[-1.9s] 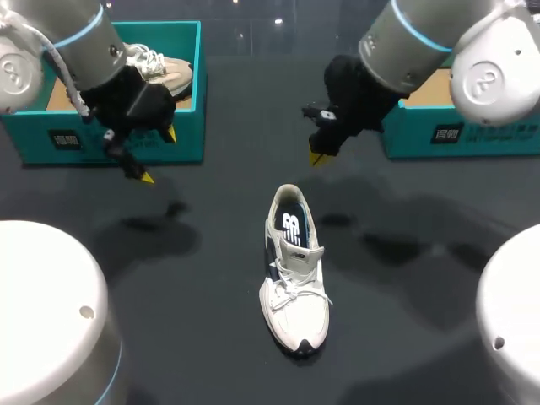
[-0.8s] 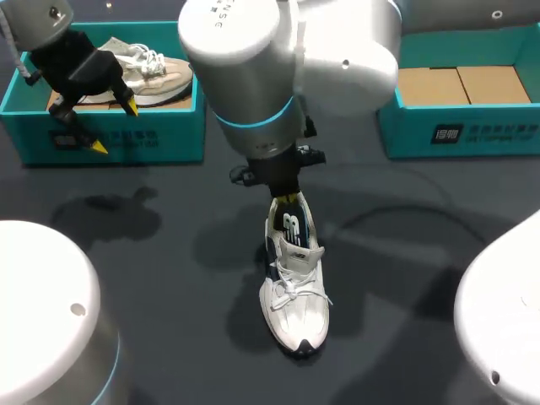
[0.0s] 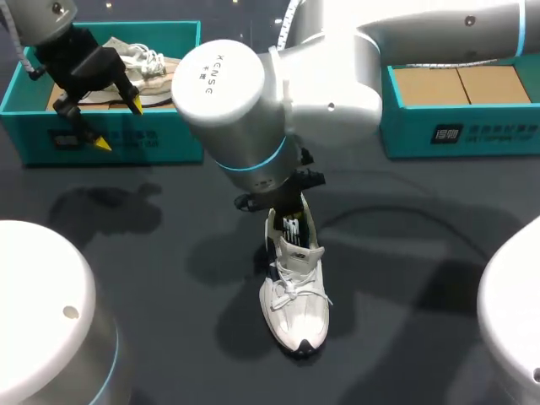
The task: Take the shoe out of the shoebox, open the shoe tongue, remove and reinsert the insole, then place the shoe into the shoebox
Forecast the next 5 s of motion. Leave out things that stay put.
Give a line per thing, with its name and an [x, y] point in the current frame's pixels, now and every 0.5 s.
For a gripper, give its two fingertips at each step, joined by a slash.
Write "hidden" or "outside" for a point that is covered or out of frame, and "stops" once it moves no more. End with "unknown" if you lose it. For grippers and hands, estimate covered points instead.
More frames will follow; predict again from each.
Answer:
robot's right gripper: [292, 215]/[292, 215] [296, 223]/[297, 222] [301, 221]/[301, 221] [302, 233]/[302, 233] [306, 233]/[306, 232] [297, 242]/[297, 242] [292, 227]/[292, 227] [292, 235]/[292, 235] [295, 244]/[296, 244] [290, 236]/[296, 234] [279, 244]/[307, 236]

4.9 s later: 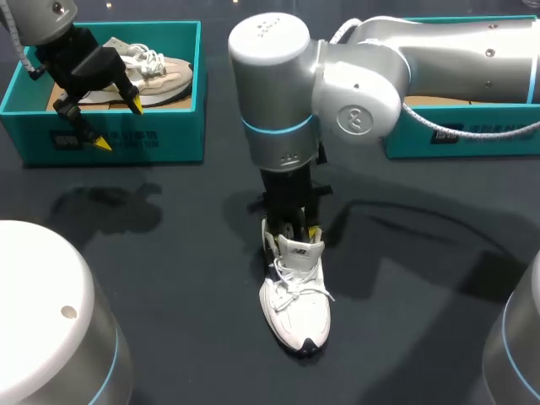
robot's right gripper: [283, 242]/[305, 236] [268, 248]/[313, 235] [270, 256]/[317, 245] [274, 259]/[322, 248] [274, 274]/[325, 268] [279, 288]/[333, 281] [293, 273]/[309, 271] [290, 259]/[300, 257] [296, 250]/[306, 248] [294, 249]/[301, 247] [294, 254]/[303, 252]

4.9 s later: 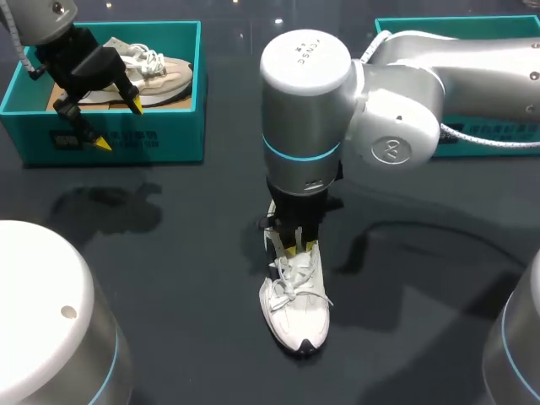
white sneaker with black toe: [294, 272] [294, 272] [294, 272] [294, 272] [294, 272] [294, 272] [294, 272] [294, 272] [294, 272] [294, 270] [297, 260]
robot's right gripper: [293, 251]/[302, 249] [293, 260]/[302, 258] [286, 236]/[300, 229] [272, 223]/[299, 191] [280, 217]/[295, 178] [275, 207]/[278, 168] [280, 208]/[283, 169] [289, 213]/[289, 176] [290, 214]/[290, 191] [285, 215]/[285, 199] [286, 208]/[286, 202]

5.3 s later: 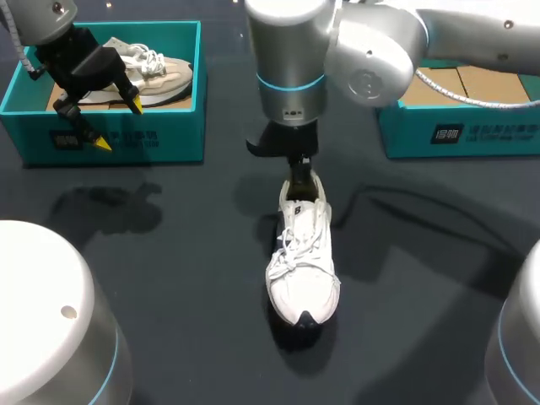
white sneaker with black toe: [303, 249] [340, 211] [368, 194] [420, 133] [470, 95] [489, 81] [514, 45] [512, 34] [516, 30] [499, 30] [490, 33]
robot's right gripper: [302, 187]/[302, 181] [329, 144]/[328, 137] [357, 121]/[357, 114] [393, 79]/[391, 72] [450, 37]/[449, 30] [469, 20]/[468, 13] outside outside outside outside outside

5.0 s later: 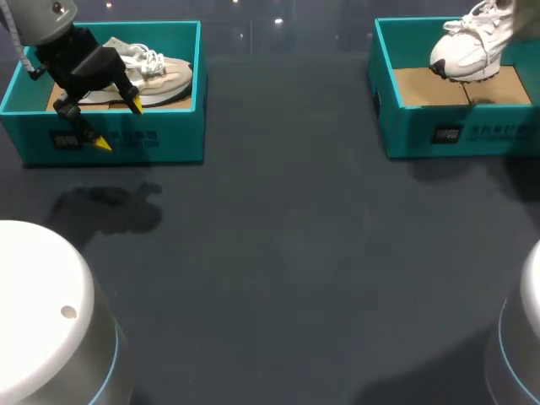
white sneaker with black toe: [490, 33] [481, 27] [481, 37] [479, 54] [479, 64] [479, 73] [477, 84] [475, 95] [473, 102] stops
robot's right gripper: outside outside outside outside outside outside outside outside [537, 101]/outside [532, 106]/[538, 105] [524, 106]/outside

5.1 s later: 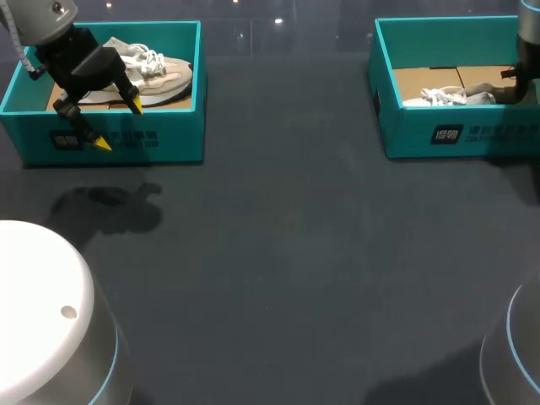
robot's left gripper: [137, 116]/[109, 148] [137, 116]/[109, 148] [137, 116]/[109, 148] [137, 116]/[109, 148] [117, 92]/[81, 120] [101, 74]/[59, 94] [92, 63]/[50, 67] [86, 52]/[46, 52] [89, 47]/[50, 46] [86, 53]/[48, 53] [88, 62]/[51, 63]
robot's right gripper: [524, 105]/outside [519, 85]/outside [511, 57]/outside [507, 47]/outside stops

